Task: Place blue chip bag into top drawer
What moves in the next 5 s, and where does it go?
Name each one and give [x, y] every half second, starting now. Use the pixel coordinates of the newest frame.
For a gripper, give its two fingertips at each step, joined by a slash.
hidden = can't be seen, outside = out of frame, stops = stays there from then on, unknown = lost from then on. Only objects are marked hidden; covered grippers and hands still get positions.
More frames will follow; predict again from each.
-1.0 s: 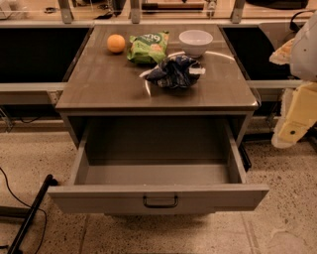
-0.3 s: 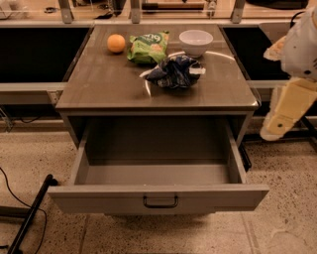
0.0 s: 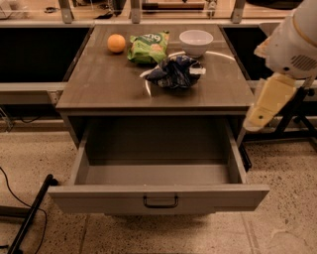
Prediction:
blue chip bag: [173, 72] [173, 72] [173, 72] [173, 72] [173, 72] [172, 74] [169, 77] [169, 73] [170, 72] [172, 84] [173, 95]
robot gripper: [249, 128]/[255, 53] [227, 116]/[238, 50] [211, 107]/[220, 46] [192, 98]/[204, 43] [180, 94]/[191, 44] [175, 93]/[183, 54] [174, 87]/[177, 73] [175, 77]/[178, 62] [179, 76]/[182, 58] [181, 87]/[185, 69] [184, 98]/[187, 80]

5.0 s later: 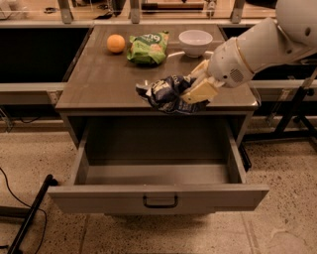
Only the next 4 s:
blue chip bag: [173, 95] [176, 120] [178, 145] [179, 144] [181, 141] [181, 143] [180, 147] [179, 151] [178, 156]
robot gripper: [184, 98]/[187, 80] [185, 123]/[188, 107] [186, 148]/[189, 133] [187, 147]/[190, 133] [188, 144]/[192, 131] [187, 146]/[191, 134] [187, 152]/[193, 135] [187, 161]/[197, 135] [187, 170]/[200, 135]

